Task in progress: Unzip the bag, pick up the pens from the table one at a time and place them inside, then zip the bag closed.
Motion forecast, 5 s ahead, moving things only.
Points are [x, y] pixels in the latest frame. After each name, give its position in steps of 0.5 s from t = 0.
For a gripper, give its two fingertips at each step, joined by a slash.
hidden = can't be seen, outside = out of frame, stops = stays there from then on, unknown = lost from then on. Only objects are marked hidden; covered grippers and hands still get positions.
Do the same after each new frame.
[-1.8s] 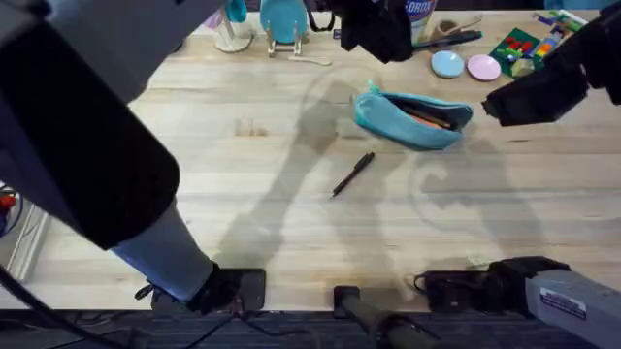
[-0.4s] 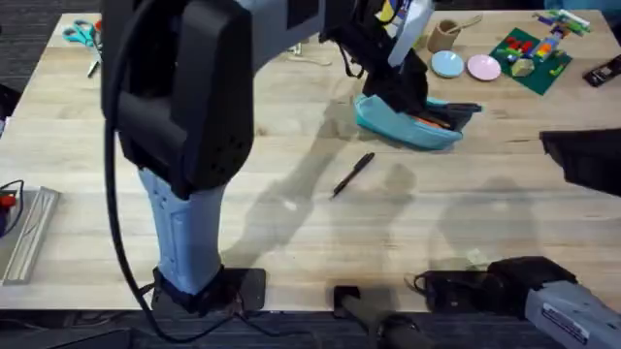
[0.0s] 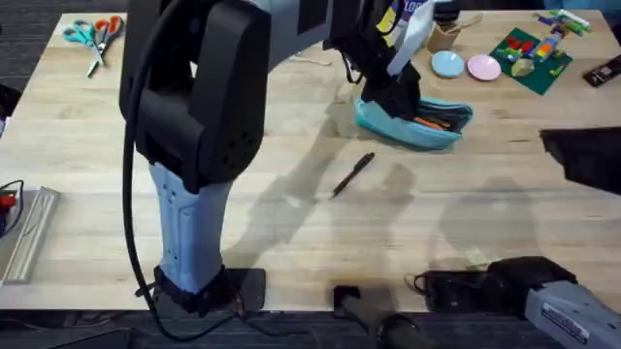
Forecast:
robot's left gripper: [419, 112]/[419, 112] [404, 115]/[404, 115] [405, 95]/[397, 132] [405, 94]/[398, 131] [381, 51]/[387, 92] [361, 35]/[371, 84] [318, 14]/[345, 69] [296, 82]/[330, 122] [326, 109]/[359, 145] [338, 129]/[371, 164] [350, 136]/[382, 167]
robot's right gripper: [548, 126]/outside [548, 124]/outside [549, 124]/outside [549, 124]/outside [549, 119]/outside [549, 117]/outside [551, 107]/outside stops

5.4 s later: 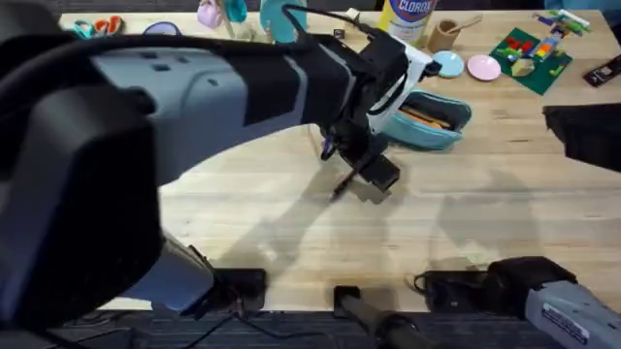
black pen: [353, 174] [353, 174] [353, 174] [353, 174] [353, 175] [356, 171] [391, 129] [447, 100] [461, 108] [443, 116] [430, 118]
robot's left gripper: [346, 150]/[377, 178] [343, 155]/[375, 181] [342, 156]/[371, 186] [347, 165]/[361, 179] [355, 173]/[355, 173] [354, 174]/[354, 174] [391, 122]/[391, 122] [446, 97]/[446, 97] [458, 108]/[457, 109] [437, 120]/[437, 120] [411, 108]/[411, 108]

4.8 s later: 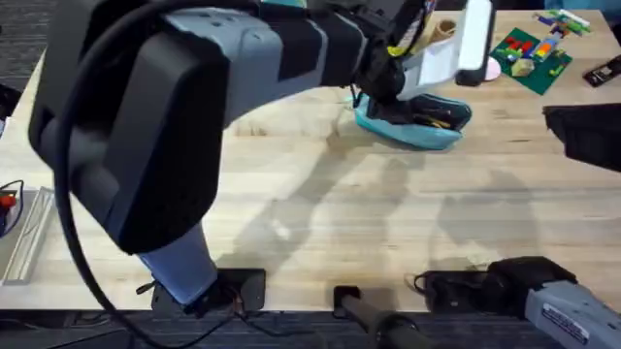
robot's left gripper: [415, 112]/[415, 112] [413, 96]/[409, 120] [414, 85]/[408, 129] [418, 62]/[416, 111] [379, 13]/[388, 64] [319, 1]/[335, 41] [321, 39]/[325, 84] [325, 68]/[324, 108] [320, 67]/[319, 107] [313, 64]/[313, 104] [313, 64]/[313, 104]
robot's right gripper: [552, 103]/outside [552, 103]/outside [552, 103]/outside [552, 102]/outside [552, 102]/outside [552, 102]/outside [552, 101]/outside [551, 100]/outside [522, 105]/[591, 56] [518, 92]/[582, 48] [508, 33]/[551, 65]

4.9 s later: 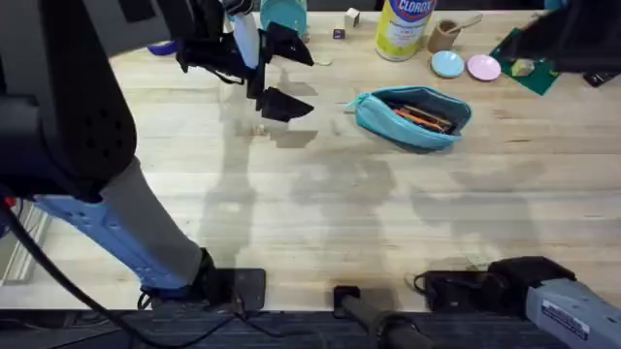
robot's right gripper: [511, 43]/[559, 60] [502, 12]/[534, 72] [442, 34]/[484, 86] [378, 52]/[426, 97] [336, 69]/[382, 109] [339, 63]/[381, 105] [347, 59]/[377, 111] [349, 63]/[382, 109] [339, 69]/[377, 106] [329, 80]/[366, 112] [329, 82]/[364, 111]

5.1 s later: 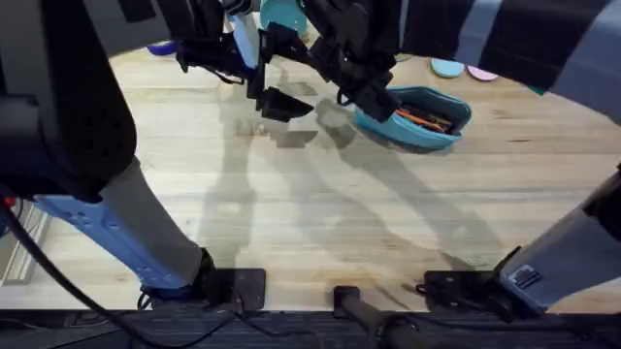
robot's right gripper: [332, 79]/[367, 108] [334, 77]/[369, 105] [335, 76]/[366, 102] [342, 81]/[368, 101] [357, 90]/[368, 100] [364, 96]/[364, 96] [364, 97]/[364, 97] [368, 79]/[368, 79] stops

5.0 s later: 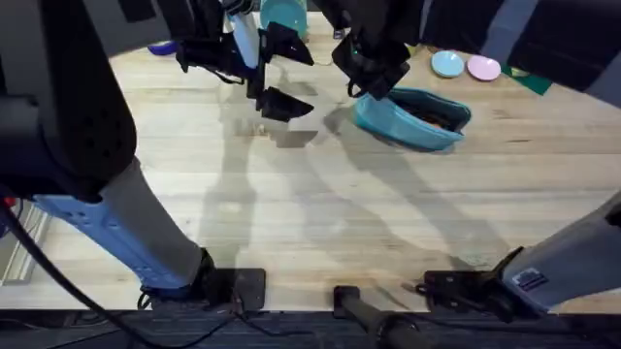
robot's left gripper: [313, 64]/[314, 104] [333, 71]/[329, 111] [356, 84]/[351, 122] [380, 87]/[373, 123] [375, 104]/[375, 105] stops
robot's right gripper: [365, 80]/[366, 80] [365, 80]/[365, 80] [365, 80]/[365, 80] [365, 80]/[365, 80] [364, 81]/[364, 81] [364, 82]/[364, 82] [377, 84]/[377, 84] [385, 86]/[385, 86] [405, 76]/[405, 76] [451, 81]/[451, 81] [461, 80]/[461, 80]

